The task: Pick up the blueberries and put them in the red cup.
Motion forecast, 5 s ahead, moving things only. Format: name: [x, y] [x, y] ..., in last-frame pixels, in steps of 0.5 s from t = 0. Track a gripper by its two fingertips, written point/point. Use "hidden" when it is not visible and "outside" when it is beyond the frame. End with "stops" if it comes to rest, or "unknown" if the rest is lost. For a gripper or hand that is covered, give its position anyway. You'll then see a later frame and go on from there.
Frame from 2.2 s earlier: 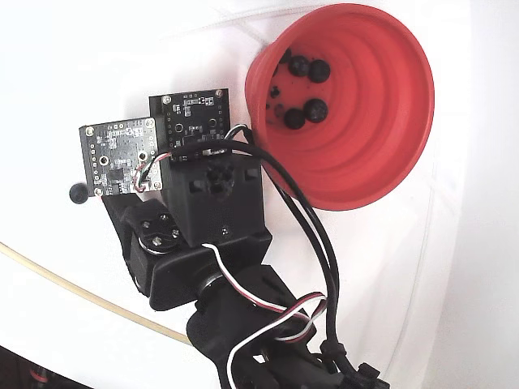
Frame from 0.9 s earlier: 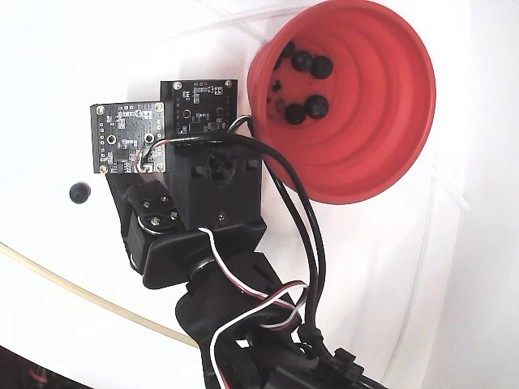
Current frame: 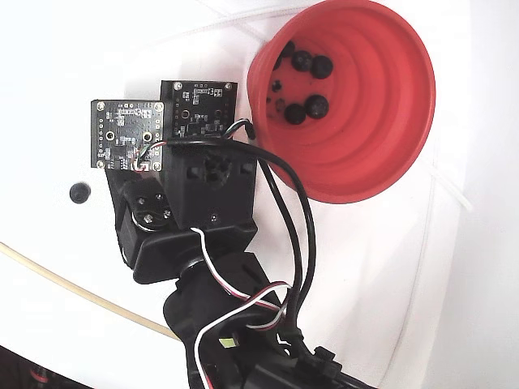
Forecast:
gripper with pink fingertips: [120, 138]/[159, 135] [125, 136]/[157, 134] [128, 138]/[157, 136] [134, 143]/[162, 141] [144, 155]/[174, 153] [162, 162]/[192, 161] [182, 167]/[212, 168] [204, 176]/[235, 179] [257, 174]/[284, 179] [310, 173]/[332, 179] [363, 171]/[381, 178]

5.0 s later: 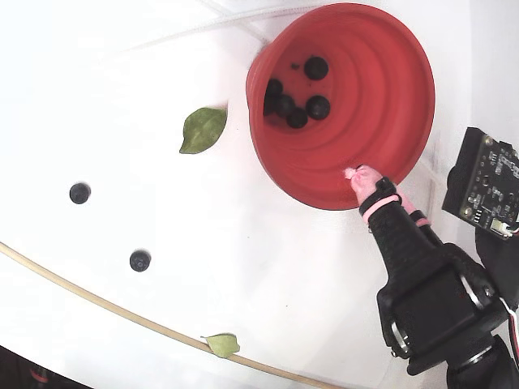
gripper with pink fingertips: [363, 171]/[381, 178] [350, 169]/[374, 178] [337, 168]/[366, 177] [324, 166]/[358, 177] [235, 224]/[281, 221] [146, 286]/[197, 271] [106, 301]/[155, 283] [79, 298]/[127, 280] [71, 271]/[121, 255] [69, 241]/[119, 228] [65, 233]/[113, 219]

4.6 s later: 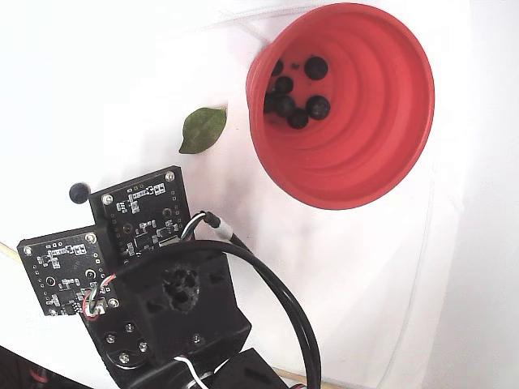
gripper with pink fingertips: [66, 241]/[116, 227] [64, 231]/[112, 216] [60, 227]/[107, 212] [56, 222]/[102, 207] [52, 211]/[96, 196] [54, 205]/[94, 190] [58, 202]/[92, 190] [63, 200]/[90, 189] [67, 196]/[95, 185] [88, 183]/[117, 175] [114, 189]/[145, 183]

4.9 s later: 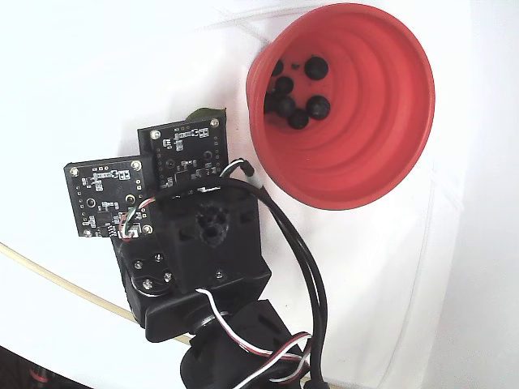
blueberry: hidden hidden hidden [262, 201] [274, 206] [309, 199] [342, 173] [306, 135] [277, 118] stops
gripper with pink fingertips: [105, 188]/[135, 182] [150, 191]/[181, 188] [195, 194]/[227, 194] [232, 198]/[265, 199] [258, 205]/[291, 205] [295, 196]/[325, 200] [328, 168]/[356, 176] [325, 161]/[358, 170] [328, 173]/[363, 181] [291, 220]/[331, 221] [231, 274]/[276, 266]

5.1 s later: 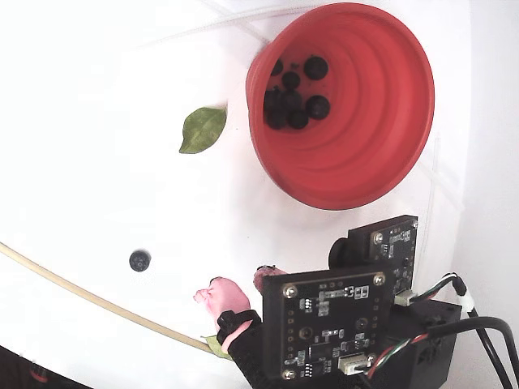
gripper with pink fingertips: [219, 284]/[264, 275] [170, 321]/[216, 306] [148, 338]/[193, 322] [138, 327]/[179, 312] [134, 299]/[176, 285] [121, 292]/[166, 277] [117, 286]/[161, 271] [122, 273]/[164, 260] [123, 270]/[161, 257] [124, 266]/[157, 254] [125, 265]/[154, 254]

